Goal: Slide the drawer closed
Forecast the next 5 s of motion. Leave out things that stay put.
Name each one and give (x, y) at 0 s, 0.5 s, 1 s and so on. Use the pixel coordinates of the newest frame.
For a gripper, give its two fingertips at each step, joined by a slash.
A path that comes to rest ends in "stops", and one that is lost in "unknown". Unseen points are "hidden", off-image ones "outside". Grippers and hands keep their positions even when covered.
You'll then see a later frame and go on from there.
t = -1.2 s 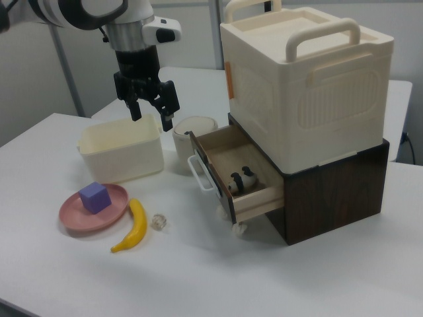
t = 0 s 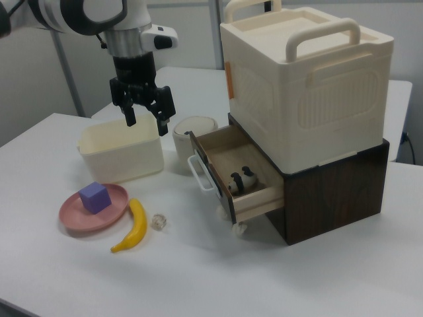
wooden drawer with white handle: (242, 172) (242, 172) (242, 172) (242, 172) (246, 171) (252, 169) (260, 167) (274, 163) (288, 159) stops
black and white plush toy: (242, 181) (242, 181) (242, 181) (242, 181) (246, 180) (252, 178) (256, 176) hidden hidden hidden hidden
gripper: (164, 135)/(135, 126) (164, 143)/(135, 134) (165, 170)/(141, 161) (160, 195)/(156, 192) (176, 202)/(176, 202) (197, 197)/(197, 197) (216, 188)/(216, 187) (232, 181)/(232, 181) (247, 179)/(247, 178) (253, 182)/(253, 182) (242, 176)/(242, 176)

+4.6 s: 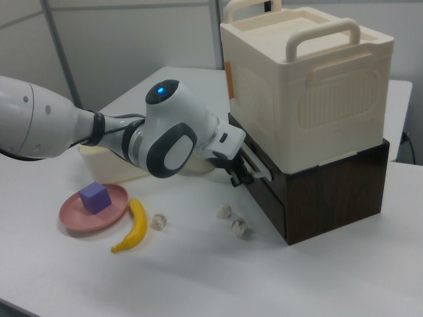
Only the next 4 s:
gripper: (253, 183)/(253, 182) (238, 174)/(238, 174) (197, 160)/(197, 160) (164, 144)/(164, 144) (158, 138)/(147, 134) (172, 132)/(143, 126) (171, 129)/(142, 123) (164, 132)/(137, 125) (166, 131)/(139, 124)

